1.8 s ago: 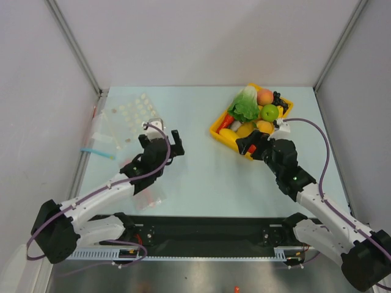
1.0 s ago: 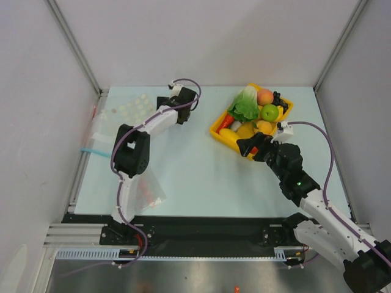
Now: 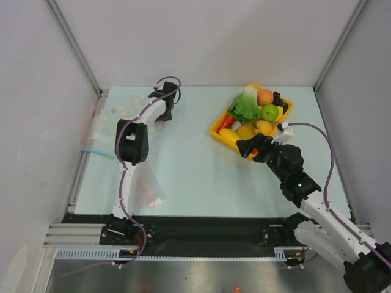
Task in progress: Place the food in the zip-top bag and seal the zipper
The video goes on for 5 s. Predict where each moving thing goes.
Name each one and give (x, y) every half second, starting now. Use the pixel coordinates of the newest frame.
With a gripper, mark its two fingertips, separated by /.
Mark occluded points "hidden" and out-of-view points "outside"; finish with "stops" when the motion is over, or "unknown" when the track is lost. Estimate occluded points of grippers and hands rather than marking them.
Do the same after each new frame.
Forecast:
clear zip-top bag with white dots: (133, 118) (143, 125) (181, 127) (190, 134) (183, 151) (189, 152) (196, 149) (199, 146) (213, 143) (223, 143) (223, 145)
robot's left gripper: (156, 122)/(163, 122) (160, 131)/(160, 131) (198, 135)/(198, 135) (185, 146)/(185, 146) (184, 145)/(184, 145) (192, 149)/(192, 149) (195, 153)/(195, 153) (194, 153)/(209, 158) (186, 149)/(206, 153) (177, 150)/(196, 150) (167, 151)/(183, 147)
robot's right gripper: (237, 141)/(254, 143) (238, 141)/(254, 143) (239, 142)/(255, 144) (233, 148)/(250, 150) (222, 153)/(238, 152) (213, 159)/(225, 152) (194, 181)/(206, 165) (202, 165)/(202, 165) (242, 144)/(242, 144) (242, 144)/(257, 148) (204, 158)/(214, 152)

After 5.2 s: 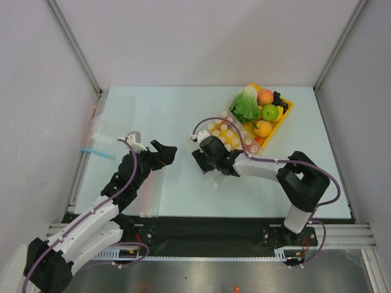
clear zip-top bag with white dots: (224, 145) (225, 146) (228, 147) (222, 146) (211, 148) (205, 150) (201, 153) (203, 153) (202, 154) (209, 156) (204, 158)
robot's left gripper: (160, 152)/(175, 147) (160, 154)/(175, 148) (166, 157)/(181, 152) (185, 158)/(199, 159) (188, 154)/(202, 157) (190, 155)/(199, 156) (194, 154)/(194, 154) (200, 156)/(200, 156) (202, 157)/(202, 157) (205, 158)/(209, 159) (199, 152)/(199, 152)
robot's right gripper: (202, 165)/(211, 158) (203, 165)/(204, 164) (208, 164)/(208, 164) (212, 154)/(212, 154) (206, 160)/(206, 160) (205, 161)/(205, 161) (201, 162)/(208, 157) (194, 175)/(202, 167) (204, 163)/(209, 159) (211, 158)/(211, 158) (223, 149)/(223, 149)

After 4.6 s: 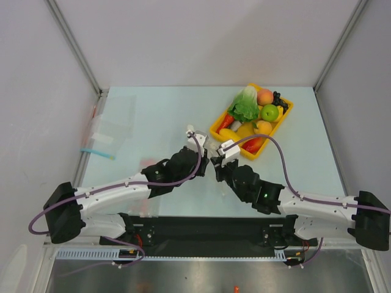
clear zip-top bag with white dots: (209, 156) (203, 159) (197, 161) (192, 163) (194, 159) (195, 160) (202, 159) stops
robot's left gripper: (205, 158)/(209, 160) (197, 150)/(197, 150) (202, 159)/(202, 159) (195, 156)/(195, 156) (193, 155)/(193, 155) (198, 156)/(198, 156) (191, 154)/(191, 154) (187, 151)/(193, 153) (184, 152)/(199, 157) (190, 152)/(207, 159) (200, 159)/(200, 159)
robot's right gripper: (212, 158)/(212, 158) (220, 149)/(220, 149) (205, 161)/(205, 161) (216, 158)/(216, 158) (219, 156)/(229, 156) (217, 155)/(217, 155) (231, 154)/(231, 154) (222, 156)/(222, 156) (217, 157)/(217, 157) stops

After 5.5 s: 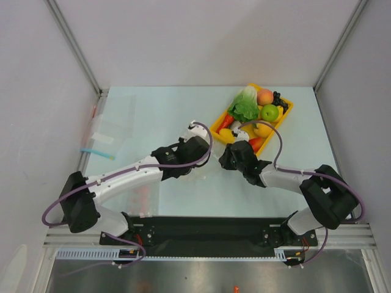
clear zip-top bag with white dots: (200, 157) (196, 159) (195, 159) (195, 159) (195, 159) (195, 159) (195, 159) (195, 159) (195, 159) (191, 158) (197, 146)
green toy lettuce: (245, 104) (245, 104) (245, 104) (245, 104) (246, 105) (247, 104) (239, 107) (228, 130) (219, 169) (211, 179) (214, 177)
robot's left gripper: (186, 154)/(186, 154) (188, 157)/(188, 157) (190, 157)/(190, 157) (192, 158)/(192, 158) (192, 158)/(192, 158) (192, 159)/(192, 159) (192, 159)/(192, 159) (192, 159)/(192, 159) (193, 156)/(193, 156) (193, 156)/(193, 156) (212, 165)/(212, 165)
robot's right gripper: (220, 159)/(222, 159) (214, 151)/(231, 150) (230, 110)/(250, 115) (229, 98)/(247, 104) (238, 106)/(255, 111) (249, 112)/(251, 112) (242, 102)/(244, 102) (236, 143)/(238, 143) (222, 173)/(224, 172) (213, 181)/(215, 181) (215, 177)/(216, 177)

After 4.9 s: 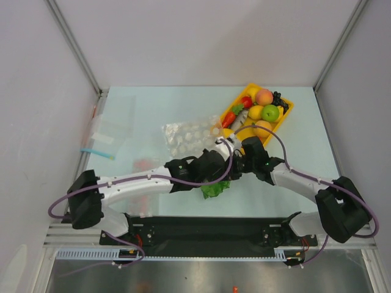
clear zip-top bag with white dots: (195, 146) (209, 142) (200, 142) (194, 152) (190, 185) (185, 174) (185, 169) (187, 163) (194, 155) (195, 149) (187, 149)
green toy lettuce: (213, 178) (221, 173) (224, 162) (211, 158) (208, 182) (201, 178) (196, 174) (191, 170) (193, 162) (194, 157) (187, 159)
robot's left gripper: (211, 164)/(211, 164) (220, 163)/(220, 163) (219, 170)/(219, 170) (215, 170)/(215, 170) (209, 168)/(209, 168) (203, 163)/(203, 163) (194, 156)/(194, 156) (190, 155)/(190, 155) (190, 150)/(190, 150) (184, 147)/(184, 147) (191, 149)/(191, 149)
robot's right gripper: (213, 179)/(215, 178) (222, 174)/(223, 174) (221, 164)/(222, 164) (206, 157)/(208, 156) (205, 162)/(217, 159) (211, 168)/(223, 164) (213, 171)/(222, 169) (209, 177)/(216, 175) (206, 151)/(206, 151) (209, 140)/(209, 140) (209, 144)/(209, 144)

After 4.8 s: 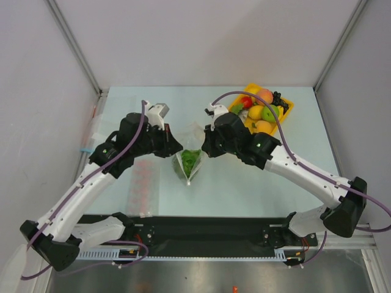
clear zip-top bag with white dots: (189, 153) (183, 143) (191, 152) (195, 158) (197, 161) (196, 160) (195, 160) (195, 160) (195, 160) (196, 160) (200, 158)
green toy lettuce: (188, 162) (185, 153) (190, 162) (192, 165) (195, 169) (194, 168) (193, 168) (193, 168) (194, 168) (194, 168) (197, 166)
yellow toy mango: hidden hidden hidden (230, 137) (230, 137) (232, 137) (233, 138) (236, 141) (240, 138) (238, 129) (230, 131)
robot's left gripper: (183, 148)/(183, 148) (168, 133)/(168, 133) (178, 148)/(178, 148) (186, 146)/(186, 146) (193, 151)/(193, 151) (190, 150)/(190, 150) (189, 149)/(189, 149) (188, 149)/(188, 149) (188, 150)/(188, 150) (189, 149)/(189, 149) (196, 145)/(196, 145)
robot's right gripper: (204, 147)/(204, 147) (199, 136)/(199, 136) (202, 152)/(212, 149) (219, 130)/(237, 128) (226, 127)/(244, 128) (224, 135)/(242, 134) (225, 136)/(242, 136) (227, 139)/(240, 138) (232, 131)/(246, 131) (232, 129)/(246, 128) (225, 136)/(235, 129)

